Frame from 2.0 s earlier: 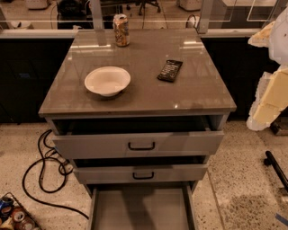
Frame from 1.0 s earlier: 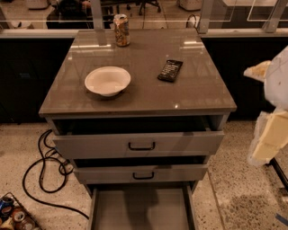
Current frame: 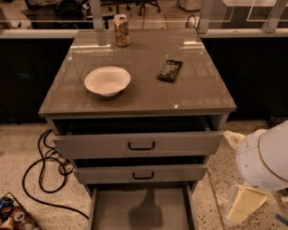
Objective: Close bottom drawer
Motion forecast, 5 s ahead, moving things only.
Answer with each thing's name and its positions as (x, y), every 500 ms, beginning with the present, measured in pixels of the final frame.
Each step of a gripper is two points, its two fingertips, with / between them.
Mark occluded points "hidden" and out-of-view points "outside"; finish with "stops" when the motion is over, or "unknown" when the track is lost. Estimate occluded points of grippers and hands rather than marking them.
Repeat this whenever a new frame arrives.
white robot gripper with yellow fingers: (225, 133)/(231, 221) (224, 141)/(231, 224) (220, 163)/(230, 228) (217, 179)/(226, 228) (214, 195)/(222, 228) (210, 194)/(216, 228) (200, 195)/(207, 228) (195, 200)/(200, 228) (192, 201)/(198, 228) (190, 203)/(195, 228) (182, 209)/(188, 228)

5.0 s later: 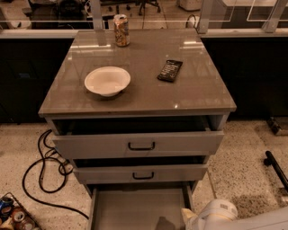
white robot gripper with yellow fingers: (182, 209)/(188, 228) (175, 222)/(180, 228) outside outside outside outside outside outside outside outside outside

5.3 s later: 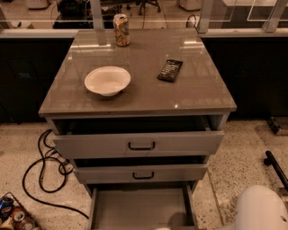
grey drawer with black handle: (142, 208) (142, 206) (142, 204) (142, 202) (142, 200) (142, 199) (142, 197) (142, 195) (142, 195) (142, 195) (142, 192)
white robot gripper with yellow fingers: outside outside outside (146, 228)/(148, 228) (144, 225)/(146, 228) (142, 223)/(143, 228) (141, 220)/(142, 228) (141, 219)/(141, 228) (143, 219)/(143, 228) (150, 215)/(150, 228) (158, 207)/(156, 226)

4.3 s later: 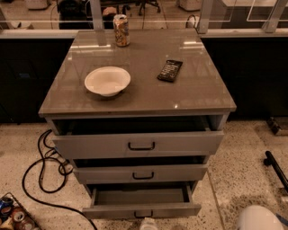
grey drawer with black handle: (142, 195) (142, 193) (142, 192) (142, 190) (141, 189) (141, 188) (141, 188) stops
white robot gripper with yellow fingers: (148, 218)/(148, 228) (155, 209)/(154, 227) (161, 204)/(159, 223) (164, 201)/(162, 221) (169, 198)/(167, 217) (170, 197)/(168, 217) (171, 197)/(168, 217) (171, 196)/(169, 216) stops

